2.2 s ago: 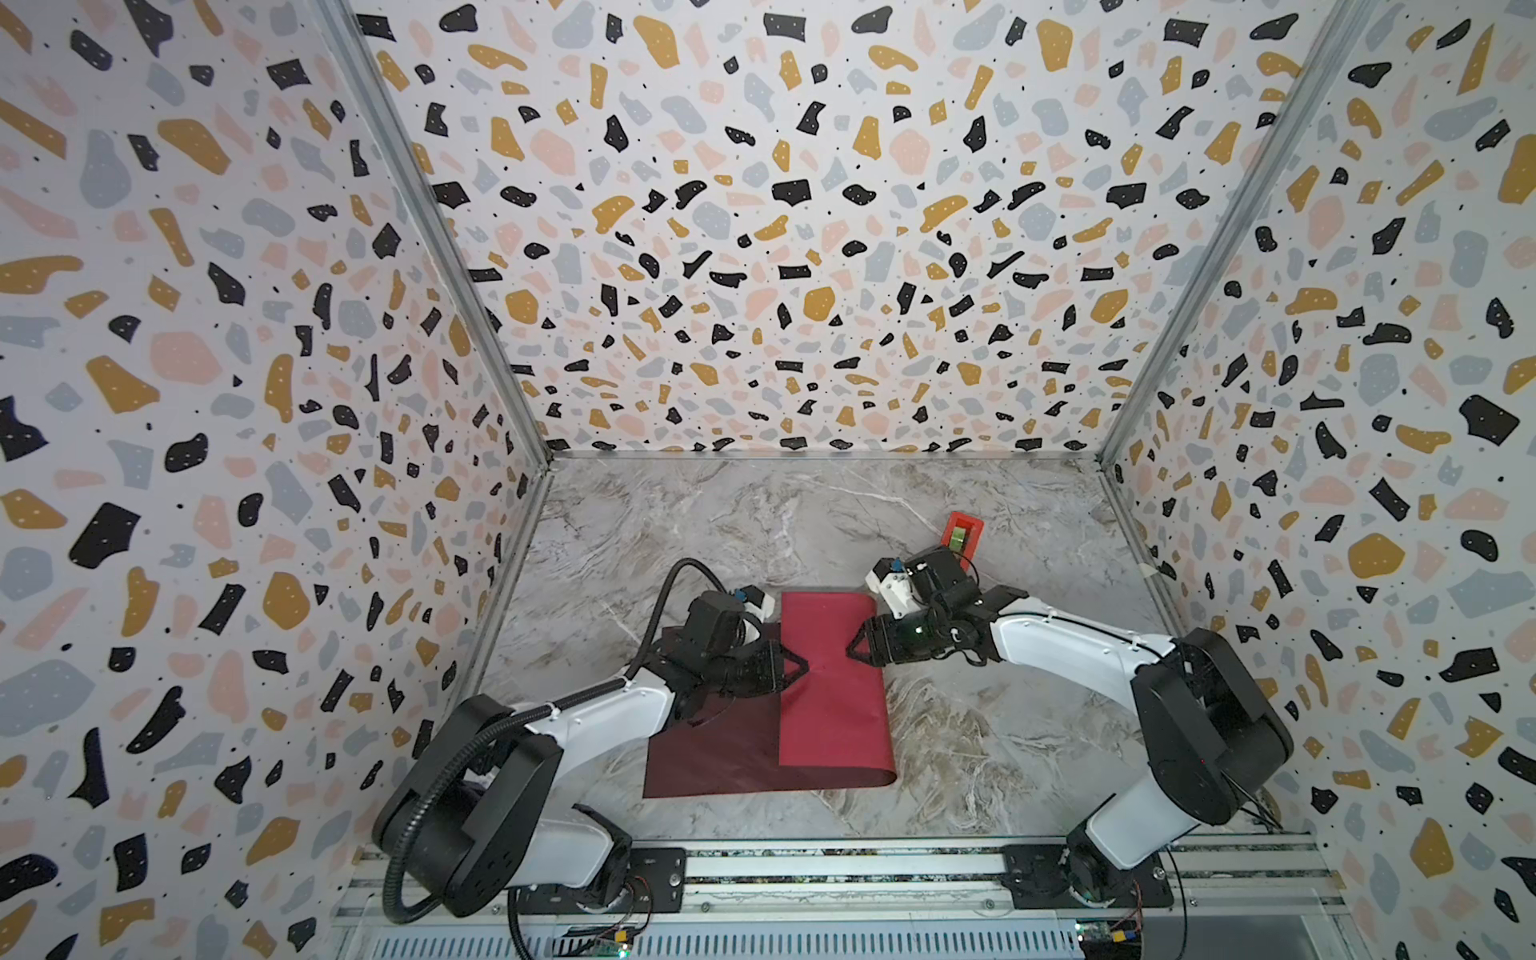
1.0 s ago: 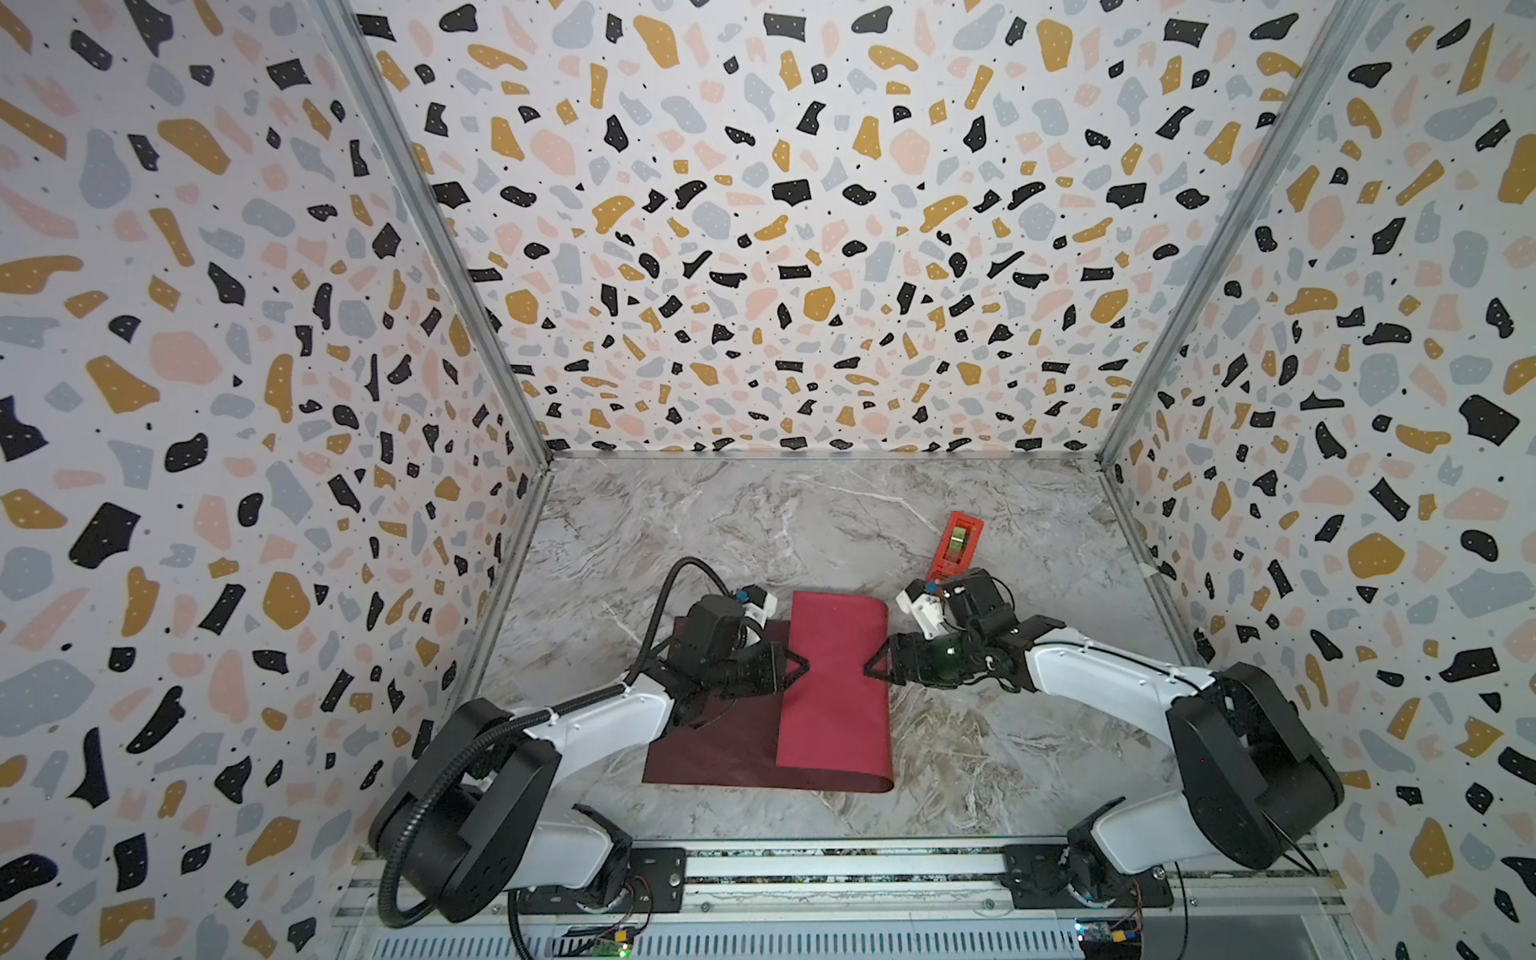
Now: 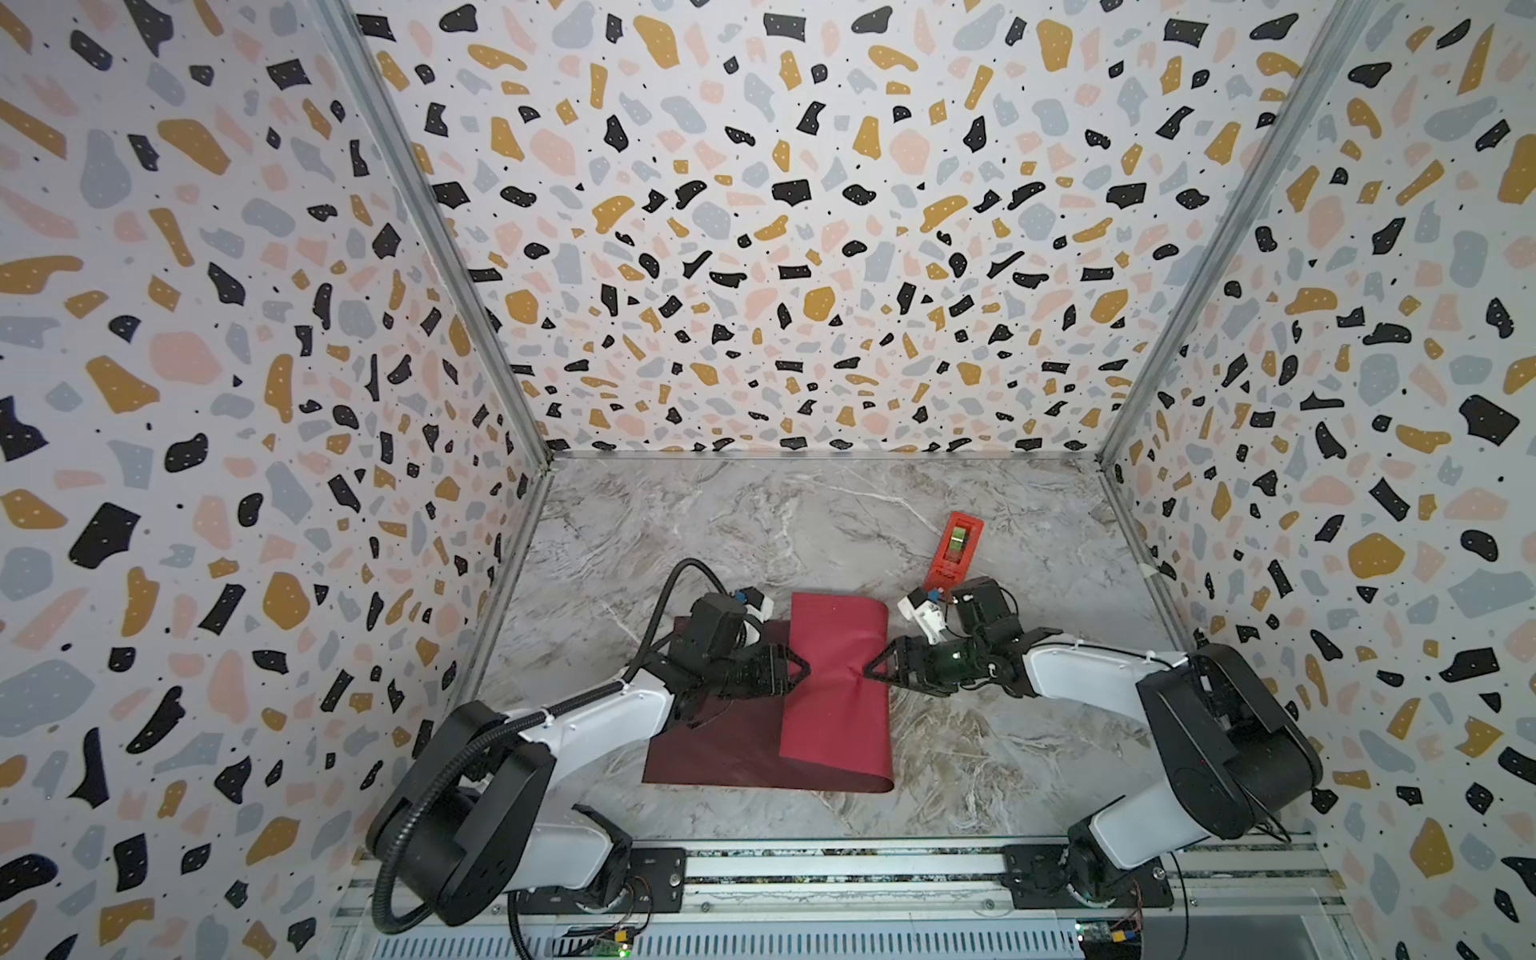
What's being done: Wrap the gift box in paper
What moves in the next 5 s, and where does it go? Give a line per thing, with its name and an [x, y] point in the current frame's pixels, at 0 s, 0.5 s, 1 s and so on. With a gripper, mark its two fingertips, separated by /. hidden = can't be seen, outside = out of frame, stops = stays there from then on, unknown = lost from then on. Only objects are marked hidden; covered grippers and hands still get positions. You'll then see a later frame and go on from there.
left gripper: [809, 672]/[809, 665] [744, 676]/[741, 661] [702, 712]/[688, 681] [698, 750]/[688, 722] [710, 740]/[702, 716] [731, 701]/[726, 684] [732, 676]/[725, 659] [723, 668]/[716, 649] [720, 658]/[713, 644] [713, 655]/[708, 641] [700, 653]/[695, 643]

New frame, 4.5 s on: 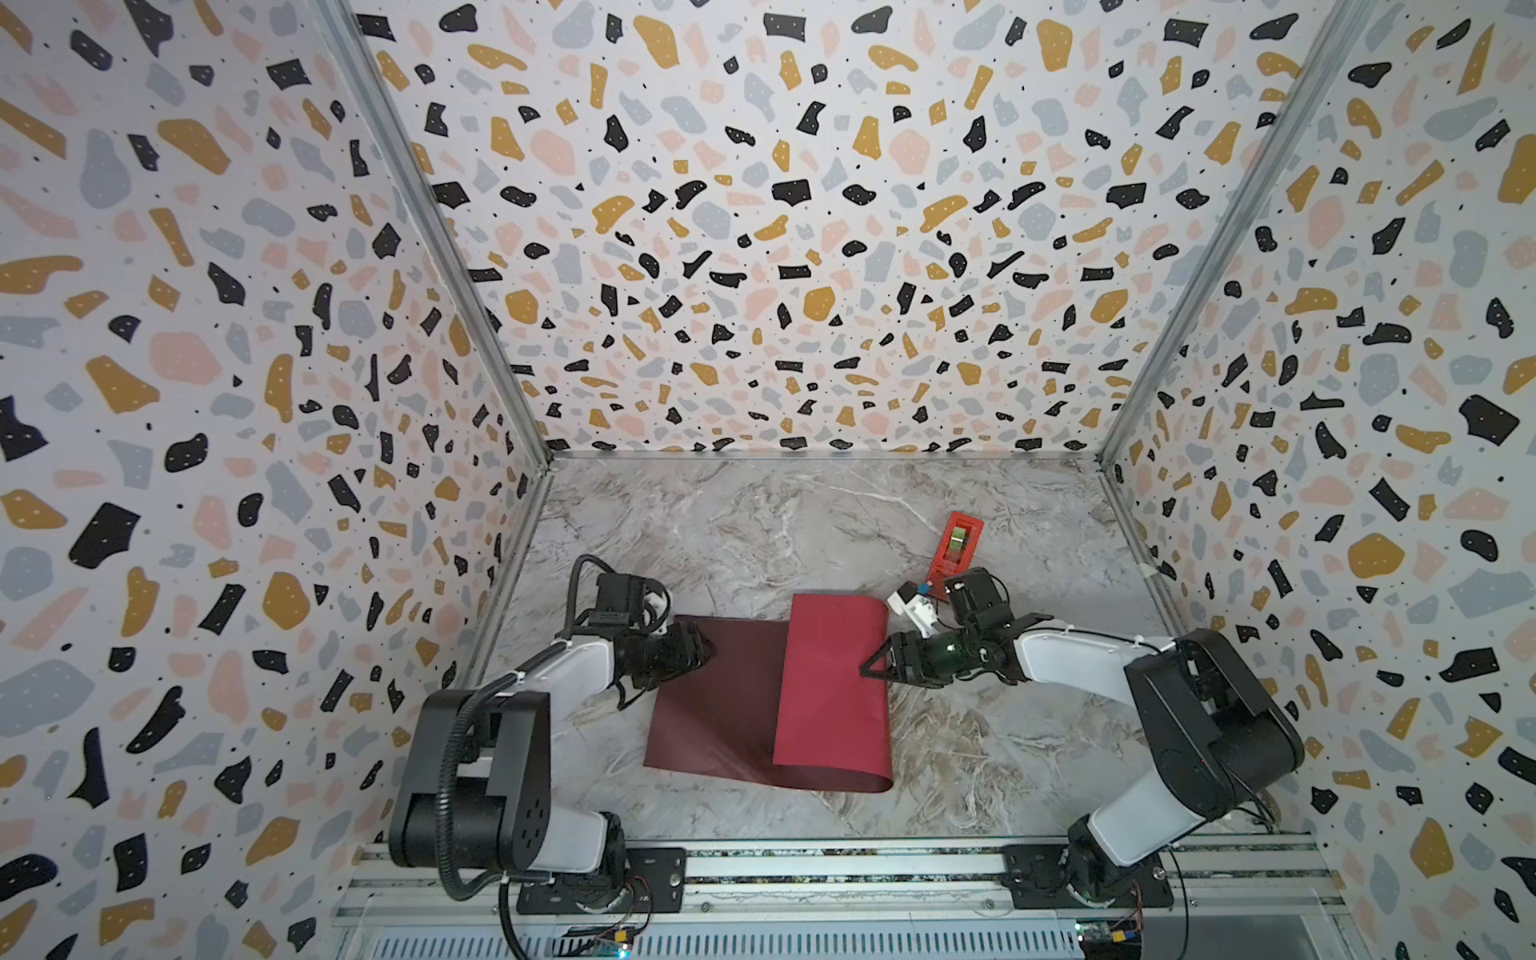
red wrapping paper: [780, 691] [780, 691] [780, 688] [780, 685] [785, 682] [809, 686] [818, 686] [823, 686] stops
left gripper: [713, 655]/[708, 641] [699, 653]/[694, 643] [696, 647]/[693, 638] [700, 638]/[697, 630] [727, 622]/[725, 612] [787, 624]/[785, 614] [823, 646]/[826, 631] [838, 660]/[845, 648] [852, 665]/[859, 655] stops

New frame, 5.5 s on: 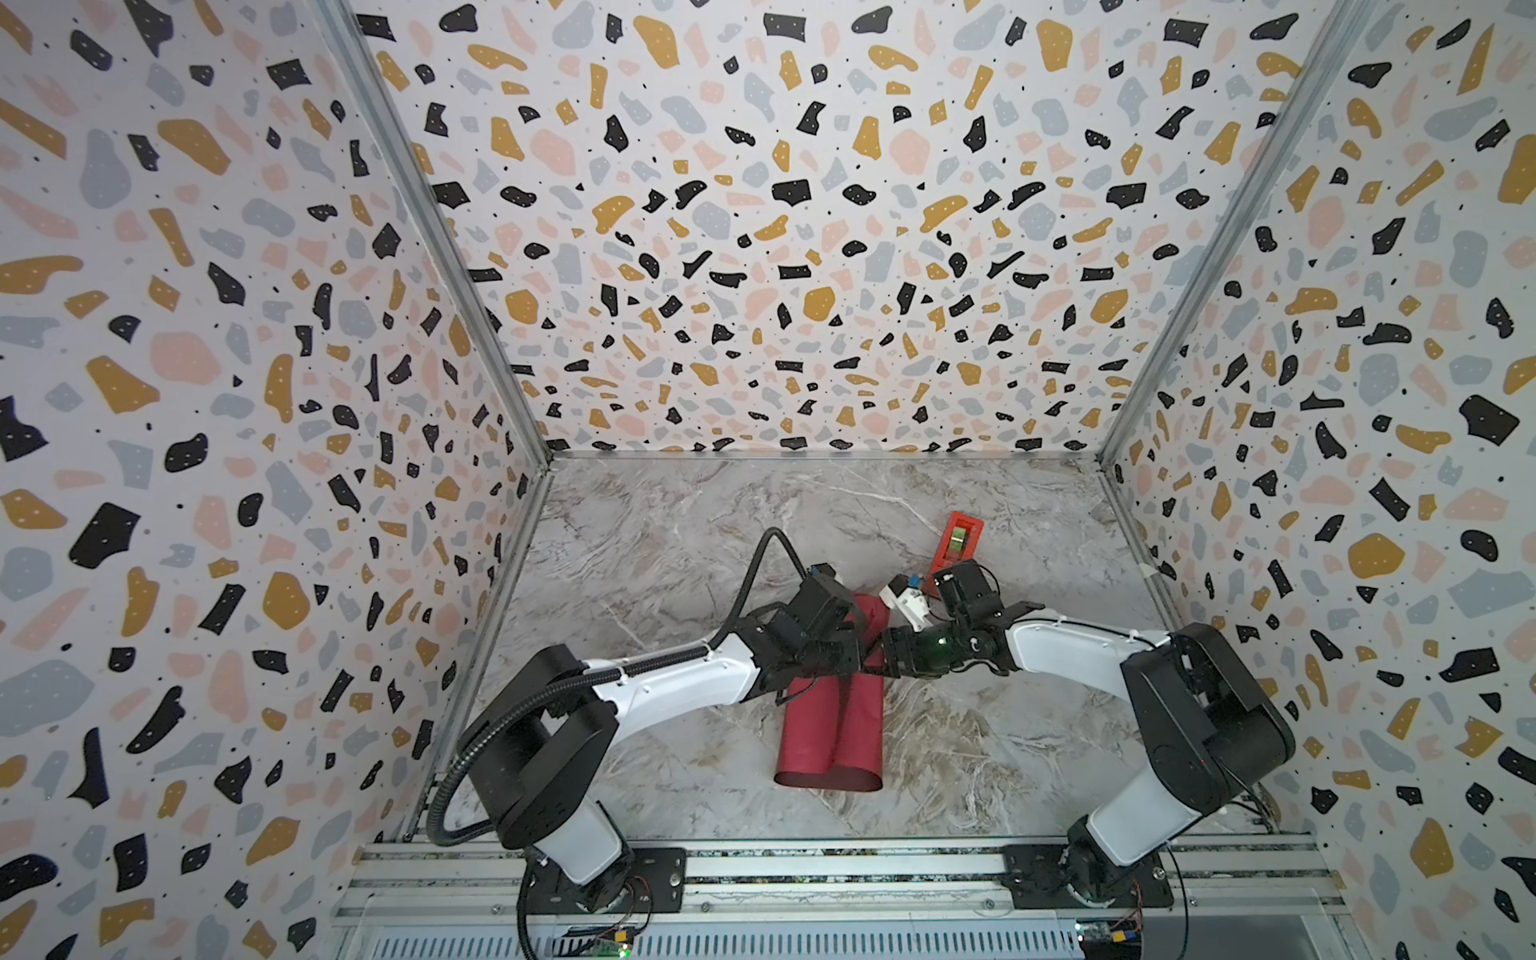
left gripper: [857, 667]/[859, 658] [852, 667]/[856, 657] [850, 667]/[855, 653] [857, 662]/[862, 641] [871, 662]/[875, 643] [877, 661]/[881, 643] [877, 659]/[881, 642] [878, 658]/[881, 641] [833, 638]/[833, 607] [818, 686]/[823, 660] [820, 686]/[824, 661]
right gripper: [854, 662]/[857, 670] [855, 662]/[857, 670] [859, 662]/[861, 670] [874, 659]/[876, 666] [887, 655]/[890, 662] [888, 656]/[891, 663] [881, 660]/[883, 667] [874, 665]/[876, 672] [871, 665]/[874, 672] [871, 665]/[874, 672] [860, 653]/[863, 660]

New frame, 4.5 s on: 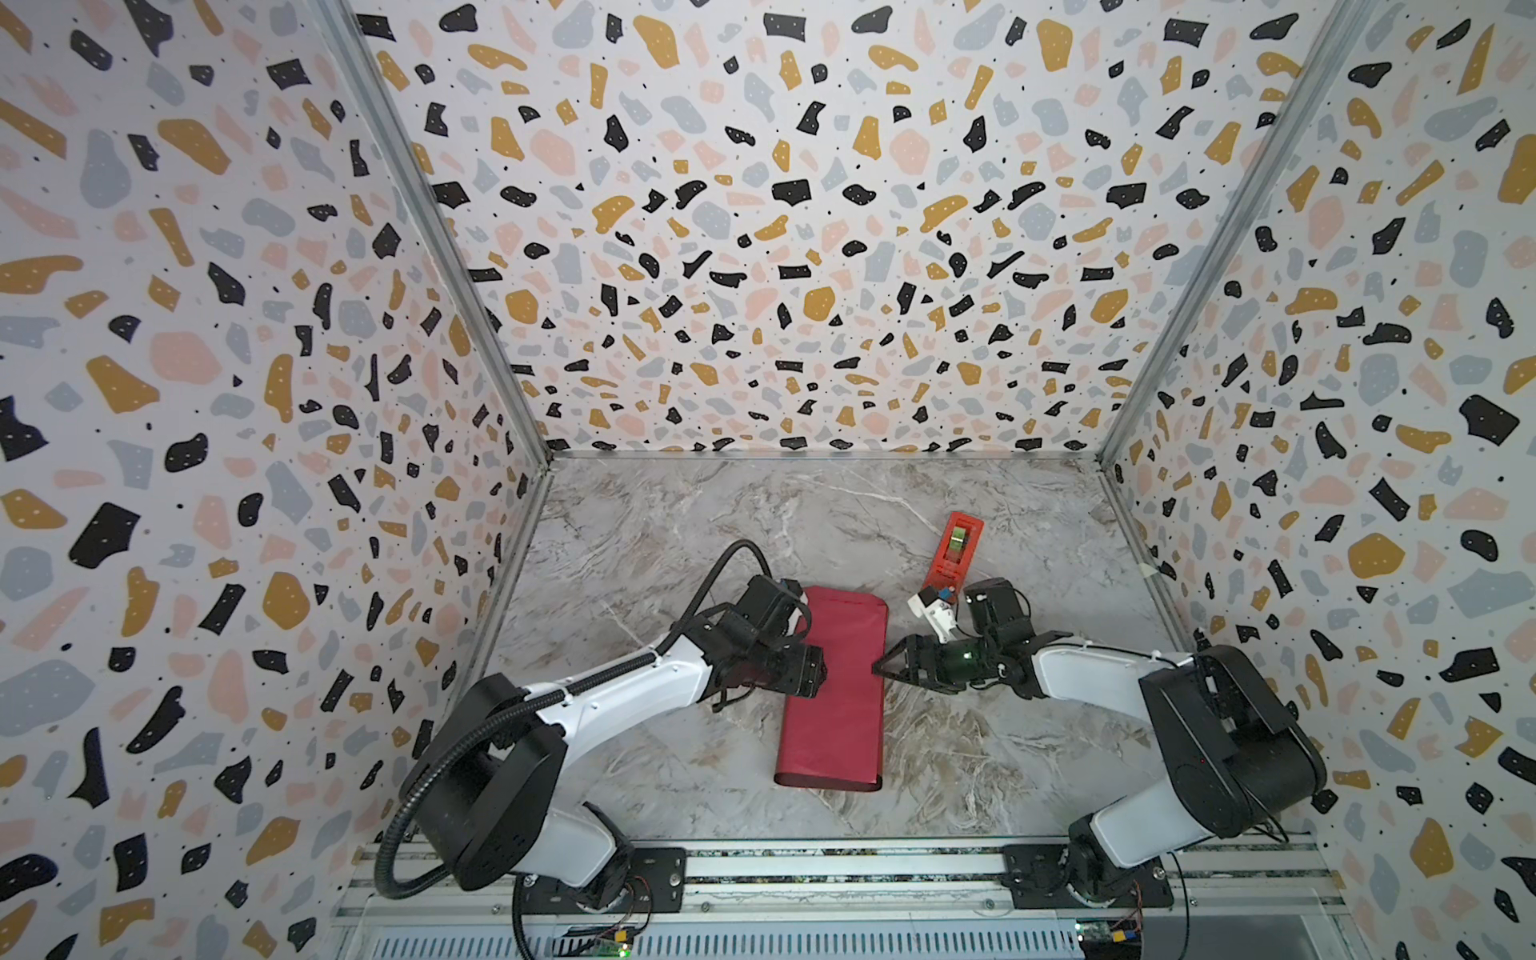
right gripper: [871, 665]/[874, 672] [860, 653]/[863, 660] [850, 641]/[852, 648] [841, 637]/[846, 644] [836, 638]/[841, 645] [857, 653]/[859, 662] [845, 656]/[849, 665] [845, 648]/[849, 658] [886, 608]/[889, 617] [953, 547]/[958, 557] [949, 550]/[954, 559]

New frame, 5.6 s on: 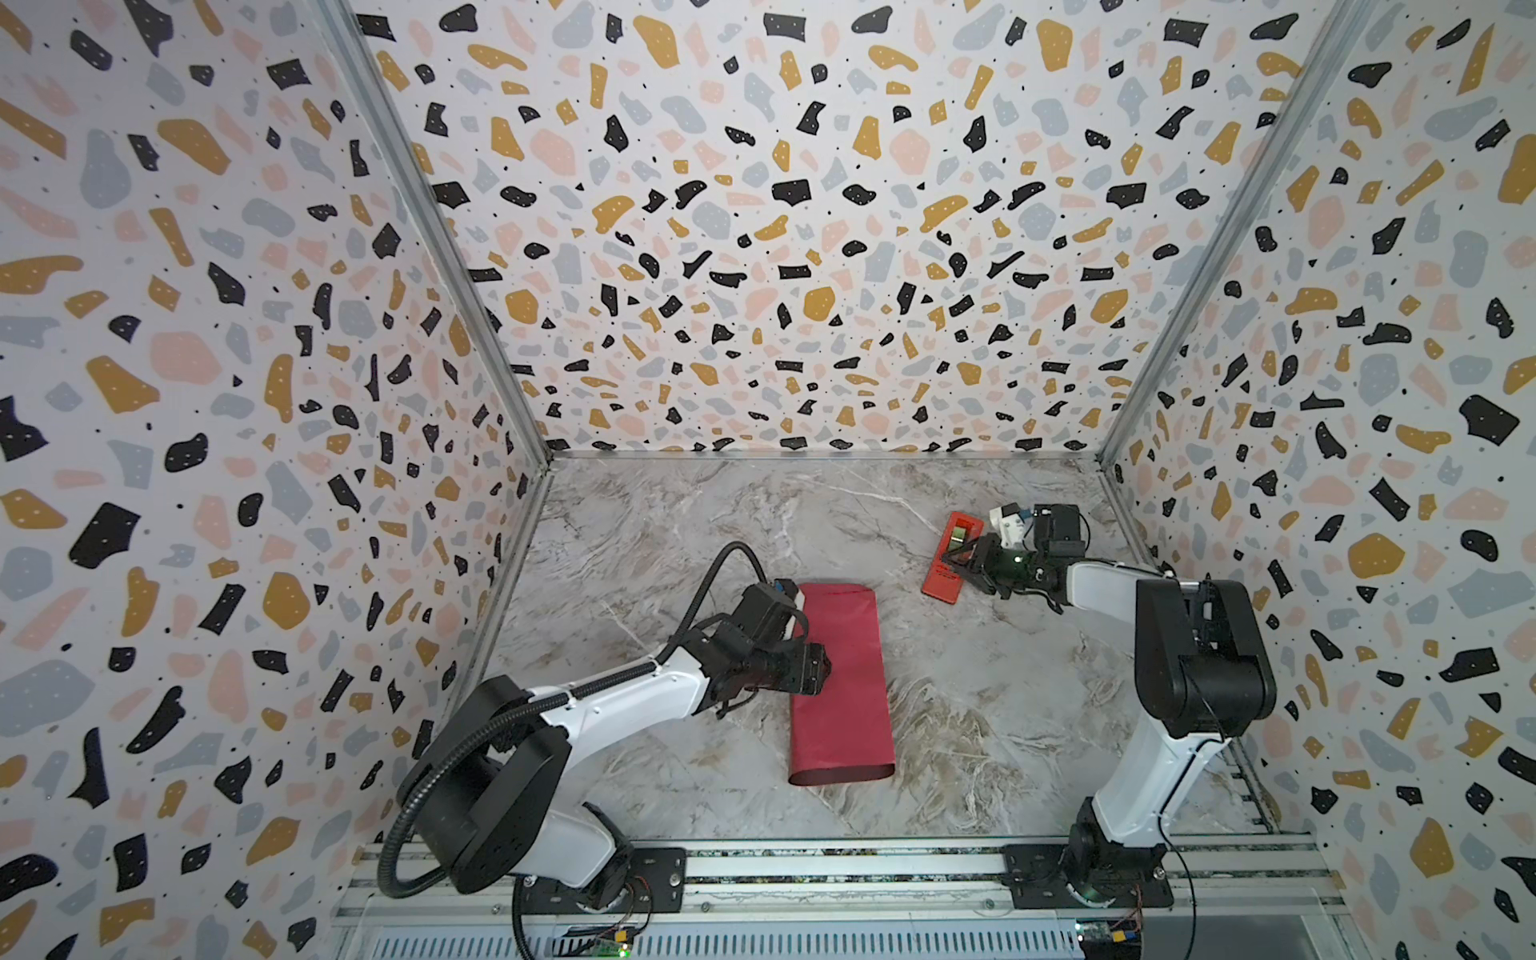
right gripper: [946, 554]/[950, 562] [946, 557]/[948, 564] [946, 554]/[948, 562] [946, 550]/[948, 557] [940, 565]/[942, 572] [934, 581]/[937, 588] [931, 592]/[934, 598] [931, 595]/[934, 600] [938, 595]/[940, 602] [942, 595]/[945, 600] [921, 606]/[922, 612]

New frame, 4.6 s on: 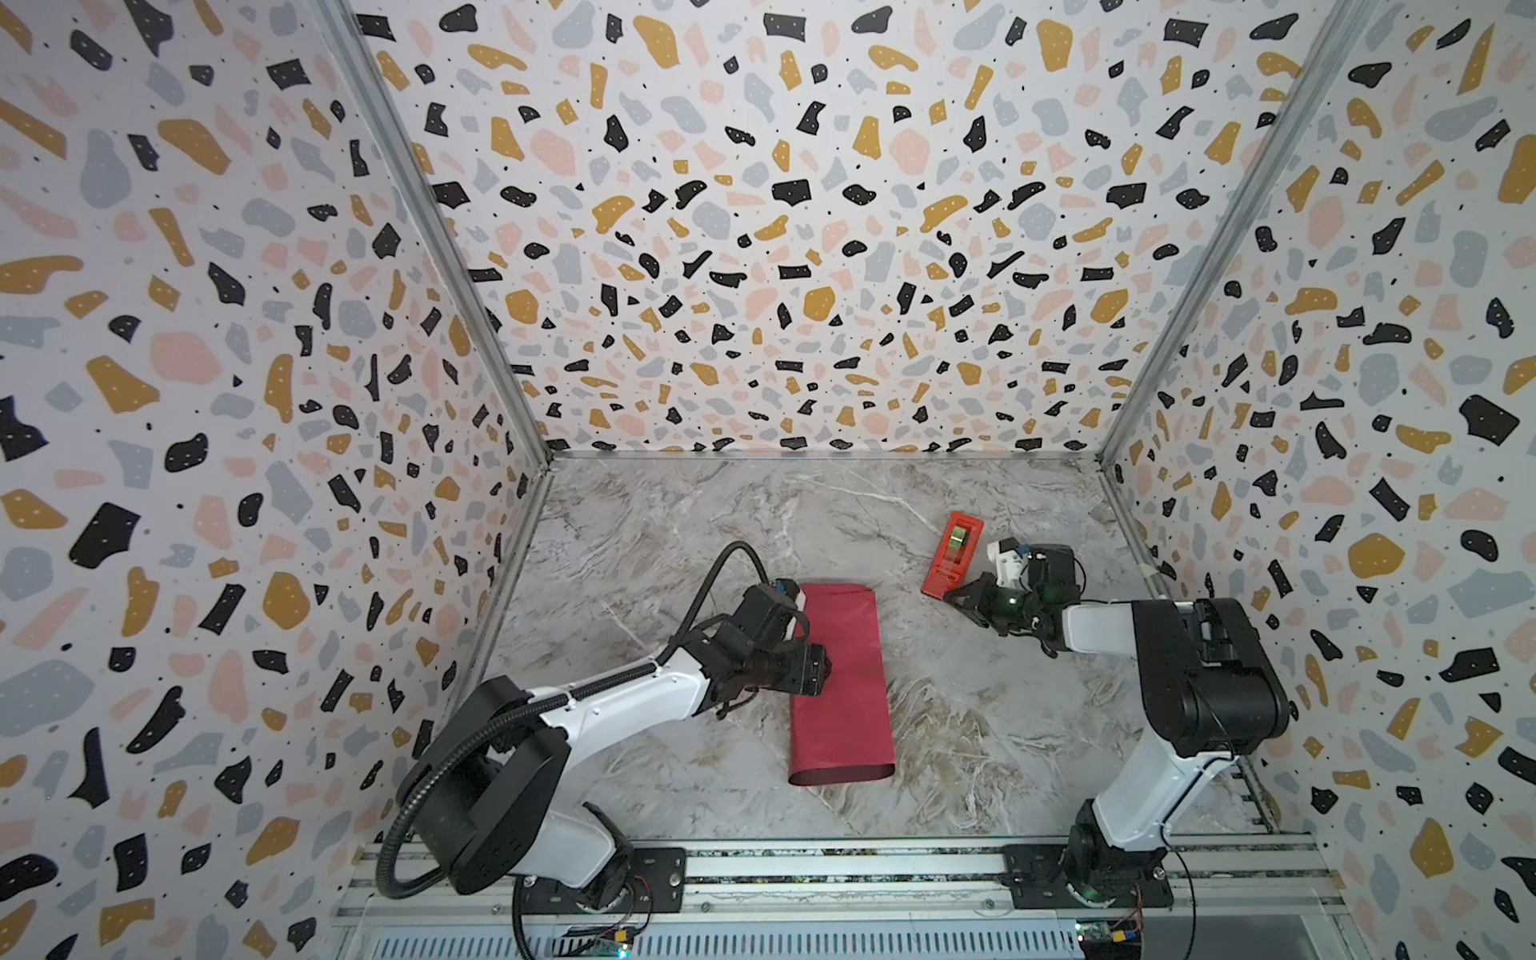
right gripper: [943, 595]/[946, 600] [915, 609]/[916, 615] [887, 623]/[886, 630] [876, 634]/[874, 643] [877, 636]/[875, 662] [879, 637]/[876, 681] [880, 644]/[879, 688] [879, 641]/[883, 689] [892, 620]/[898, 668] [878, 626]/[886, 669] [856, 638]/[866, 673]

